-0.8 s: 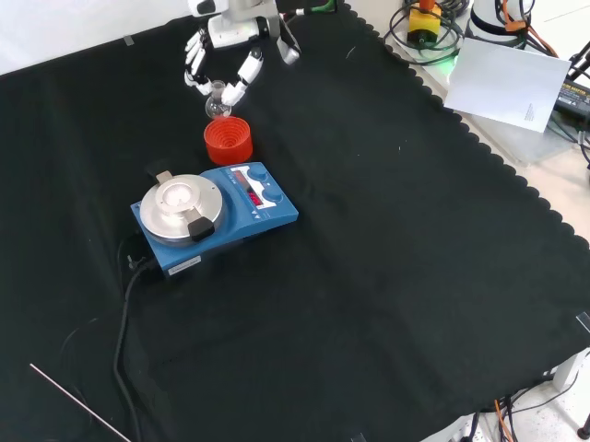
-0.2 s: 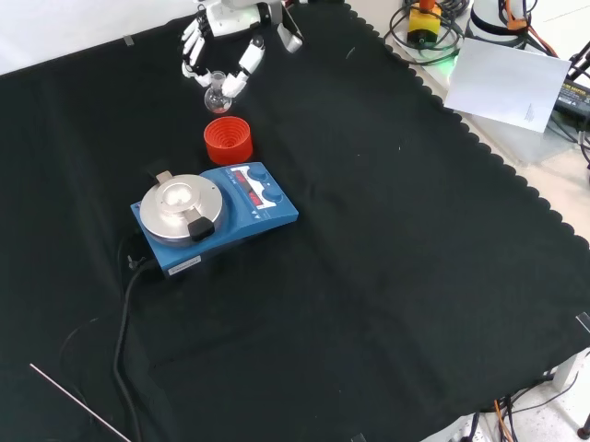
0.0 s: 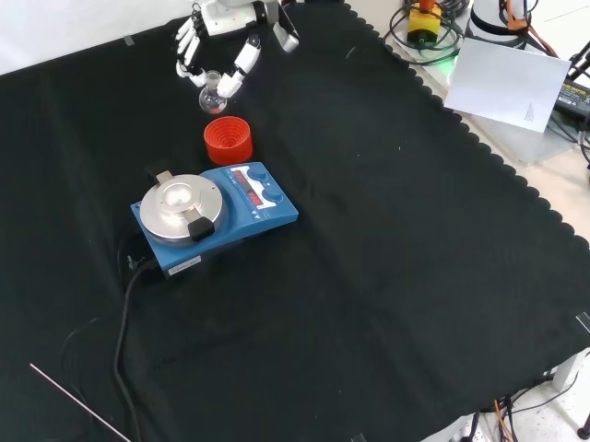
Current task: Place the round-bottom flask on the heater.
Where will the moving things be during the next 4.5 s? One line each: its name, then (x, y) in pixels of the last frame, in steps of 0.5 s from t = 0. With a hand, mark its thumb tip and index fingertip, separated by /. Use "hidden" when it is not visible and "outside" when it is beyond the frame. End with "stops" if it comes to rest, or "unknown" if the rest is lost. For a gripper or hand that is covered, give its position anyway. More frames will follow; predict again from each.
clear glass round-bottom flask: (213, 95) (194, 102) (178, 127) (173, 159) (171, 175) (173, 182) (174, 185) stops
white five-fingered robot hand: (223, 92)/(204, 82) (204, 100)/(183, 89) (189, 124)/(167, 115) (185, 156)/(162, 148) (184, 170)/(161, 164) (184, 177)/(162, 172) (185, 180)/(162, 176) (183, 184)/(160, 179) (179, 185)/(153, 180) (180, 178)/(140, 175)

